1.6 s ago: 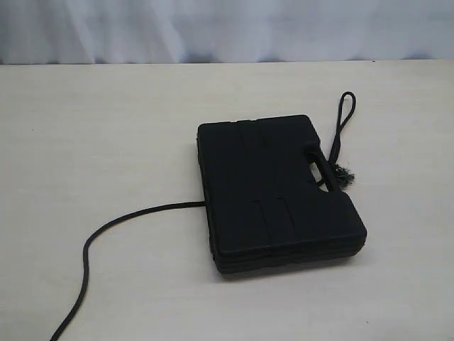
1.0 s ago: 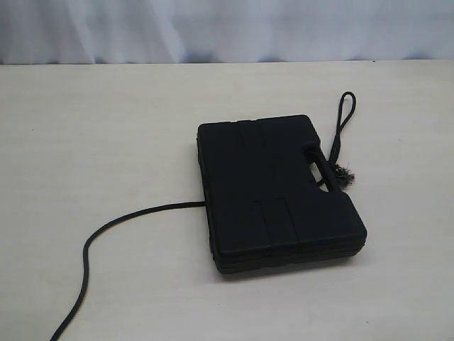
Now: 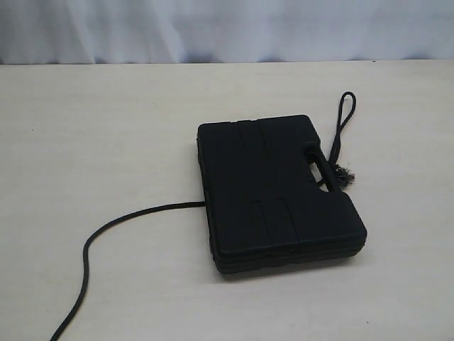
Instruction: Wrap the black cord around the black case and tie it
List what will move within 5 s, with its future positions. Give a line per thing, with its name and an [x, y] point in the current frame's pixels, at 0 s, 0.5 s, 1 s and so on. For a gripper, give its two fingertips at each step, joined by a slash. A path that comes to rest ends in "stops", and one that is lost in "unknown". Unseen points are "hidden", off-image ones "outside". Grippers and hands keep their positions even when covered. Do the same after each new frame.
black plastic case: [277, 192] [277, 192] [277, 192] [277, 192] [277, 192] [276, 191] [245, 165] [241, 154] [248, 144] [255, 141] [252, 140]
black cord: [203, 204] [203, 204] [203, 204] [203, 204] [203, 204] [203, 204] [196, 183] [187, 177] stops
left gripper: outside outside outside outside outside outside outside outside outside [104, 90]/[99, 86] [154, 108]/[144, 94]
right gripper: outside outside outside outside [325, 137]/[353, 152] [317, 171]/[337, 181] [290, 154]/[306, 166] [285, 138]/[302, 148] [285, 113]/[303, 121] [286, 99]/[305, 107] [283, 97]/[302, 105]

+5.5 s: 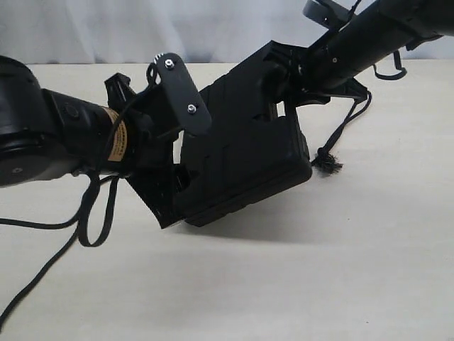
black plastic case: [243, 139] [243, 139] [243, 139] [243, 139] [243, 139] [243, 139] [243, 139] [244, 138] [244, 135] [238, 131] [232, 127]
left gripper: [192, 178]/[167, 131] [198, 198]/[168, 129] [208, 217]/[172, 128] [221, 235]/[181, 133] [229, 239]/[189, 133] [257, 245]/[211, 136] [266, 232]/[220, 140] [273, 218]/[228, 140] [268, 206]/[228, 139] [260, 193]/[218, 132] [252, 180]/[208, 126]
right gripper: [272, 89]/[289, 99] [272, 88]/[289, 99] [272, 88]/[289, 98] [272, 87]/[289, 98] [272, 87]/[289, 98] [272, 87]/[289, 98] [272, 87]/[288, 98] [273, 86]/[289, 97] [281, 84]/[298, 94] [312, 82]/[340, 91] [344, 79]/[381, 87]

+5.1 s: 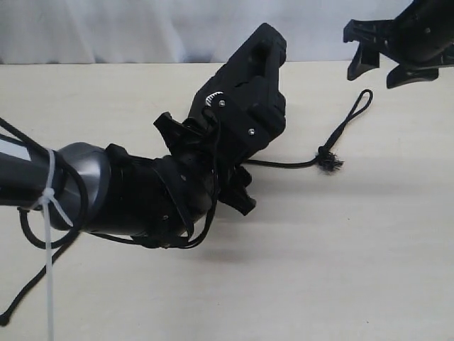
black plastic case: [231, 126] [225, 126] [219, 125] [218, 124] [221, 125] [227, 126] [230, 128] [229, 130] stops
black cord: [189, 172] [189, 171] [189, 169] [185, 166] [180, 160] [176, 155] [175, 154] [173, 153] stops
left gripper: [250, 178]/[206, 124] [244, 179]/[199, 129] [237, 180]/[192, 134] [235, 180]/[190, 135] [236, 182]/[193, 134] [241, 186]/[199, 131] [253, 184]/[210, 125] [268, 167]/[225, 113] [262, 136]/[218, 91] [240, 90]/[209, 54] [217, 21]/[216, 10]
right gripper: [350, 79]/[389, 87] [348, 99]/[373, 104] [345, 118]/[357, 121] [312, 132]/[317, 137] [277, 124]/[281, 130] [266, 100]/[270, 107] [269, 99]/[271, 107] stops

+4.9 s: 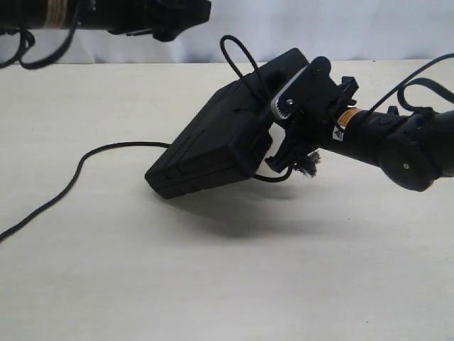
black plastic case: [226, 131] [226, 131] [226, 131] [227, 133] [232, 148] [237, 166] stops
left gripper: [211, 15]/[210, 4] [241, 47]/[241, 35] [242, 53]/[241, 43] [241, 55]/[242, 47] [247, 57]/[248, 48] [254, 60]/[254, 50] [255, 62]/[255, 52] [253, 63]/[253, 53] [244, 66]/[249, 54] [206, 52]/[214, 40] [142, 8]/[142, 1]
right gripper: [270, 102]/[273, 109] [270, 102]/[273, 109] [271, 102]/[273, 109] [273, 110]/[276, 117] [279, 133]/[283, 141] [284, 146]/[288, 155] [274, 142]/[280, 154] [265, 142]/[273, 152] [269, 138]/[274, 145] stops

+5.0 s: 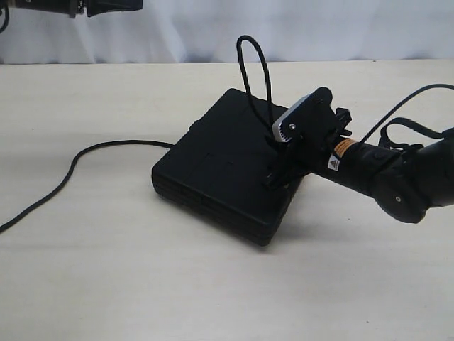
black cord: [173, 146] [173, 146] [173, 146] [173, 146] [173, 146] [173, 146] [174, 145] [175, 143] [177, 141] stops
left gripper: [142, 8]/[142, 1] outside [91, 112]/[74, 114] [79, 145]/[61, 138] [72, 174]/[52, 162] [68, 181]/[56, 176] [72, 173]/[65, 173] [82, 157]/[74, 159] [90, 145]/[80, 148] [87, 147]/[67, 146] [93, 141]/[87, 141]

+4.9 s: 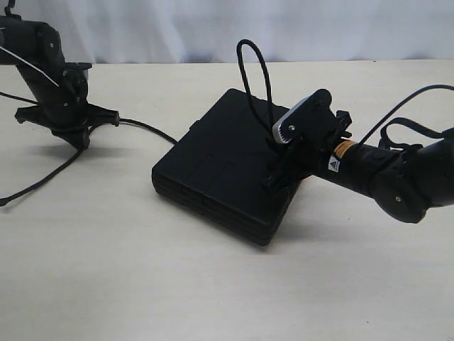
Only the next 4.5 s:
black cord: [177, 141] [194, 138] [212, 134] [217, 136] [223, 136] [226, 136] stops
left gripper: [87, 148]/[80, 148] [119, 112]/[116, 109] [152, 75]/[152, 70] [162, 63]/[163, 56] [187, 68]/[188, 61] [195, 84]/[197, 77] [189, 72]/[191, 66] [203, 72]/[205, 66] [195, 69]/[197, 62] [199, 69]/[201, 61]
right gripper: [268, 140]/[273, 147] [260, 149]/[262, 156] [252, 158]/[251, 165] [246, 167]/[244, 174] [247, 166]/[245, 173] [250, 158]/[248, 166] [250, 162]/[248, 169] [253, 160]/[251, 167] stops

